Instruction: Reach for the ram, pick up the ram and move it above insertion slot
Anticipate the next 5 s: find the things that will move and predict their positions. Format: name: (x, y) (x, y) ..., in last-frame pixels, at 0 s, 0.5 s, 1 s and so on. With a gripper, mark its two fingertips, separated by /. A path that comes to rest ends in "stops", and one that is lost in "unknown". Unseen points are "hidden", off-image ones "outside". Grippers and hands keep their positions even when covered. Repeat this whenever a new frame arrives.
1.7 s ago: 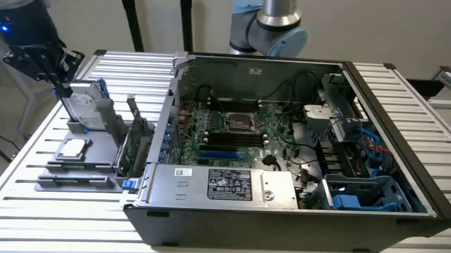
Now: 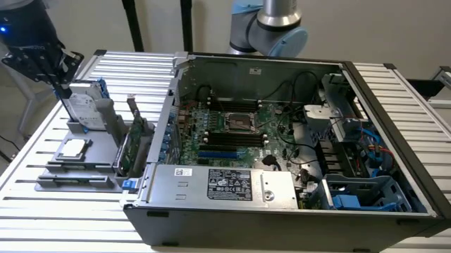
gripper: (67, 95)/(67, 95) (63, 103)/(62, 103) (60, 110)/(60, 110) (61, 116)/(61, 116) (61, 124)/(60, 124) (57, 134)/(56, 134) (55, 138)/(55, 138) stops

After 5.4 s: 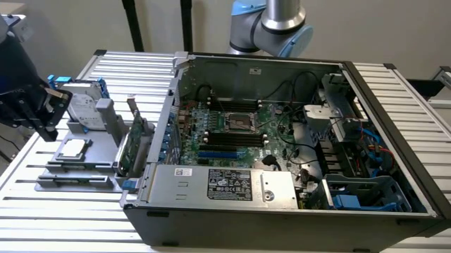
gripper: (55, 138)/(55, 138) (55, 139)/(55, 139) (55, 140)/(55, 140) (55, 141)/(54, 141) (55, 141)/(55, 142) (55, 143)/(55, 143) (56, 144)/(55, 144) (56, 145)/(55, 145) (56, 146)/(56, 147) stops

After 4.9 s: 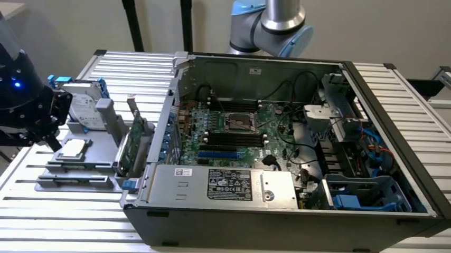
gripper: (57, 149)/(57, 149) (57, 150)/(57, 150) (58, 151)/(58, 152) (58, 152)/(58, 153) (59, 153)/(58, 153) (59, 154)/(59, 154) (59, 154)/(59, 154) (60, 151)/(58, 156) (64, 150)/(58, 162) (66, 153)/(59, 166) (66, 157)/(59, 169)

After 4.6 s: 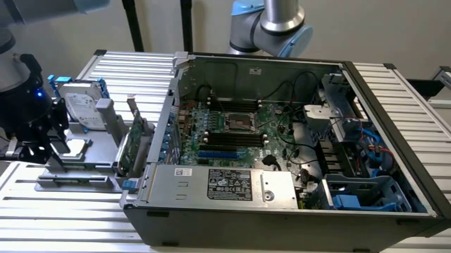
gripper: (66, 154)/(59, 166) (66, 157)/(60, 170) (68, 161)/(61, 173) (69, 164)/(63, 176) (71, 167)/(65, 179) (73, 169)/(67, 182) (74, 172)/(69, 184) (76, 173)/(71, 185) stops

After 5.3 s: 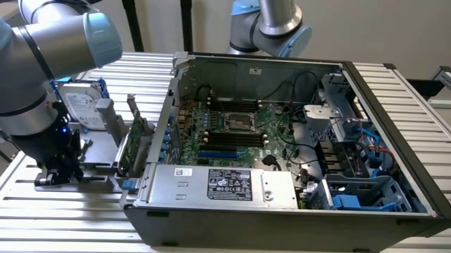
green RAM stick: (73, 181) (73, 179) (73, 179) (73, 179) (73, 179) (71, 176) (70, 174) (66, 170) (62, 165) (59, 158) (55, 150)
gripper: (78, 177)/(74, 186) (77, 180)/(76, 183) (77, 181)/(76, 182) (77, 181)/(76, 182) (77, 181)/(76, 182) (77, 180)/(76, 182) (75, 177)/(74, 179) (71, 172)/(70, 174) (67, 166)/(66, 168) (64, 159)/(63, 161) (62, 151)/(61, 153)

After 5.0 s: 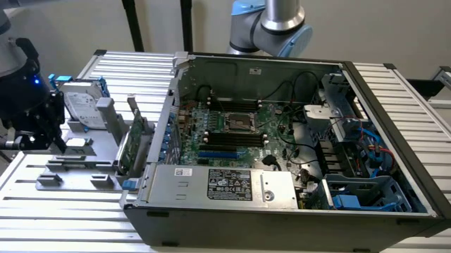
green RAM stick: (55, 150) (54, 142) (52, 133) (52, 124) (58, 114) (68, 105) (80, 100) (94, 97) (109, 94) (125, 92) (137, 92)
gripper: (62, 151)/(61, 153) (60, 143)/(59, 145) (59, 134)/(58, 136) (62, 124)/(61, 126) (71, 114)/(70, 116) (82, 105)/(81, 106) (96, 100)/(95, 101) (111, 96)/(110, 98) (126, 94)/(126, 96) (142, 93)/(142, 95) (158, 93)/(158, 94)

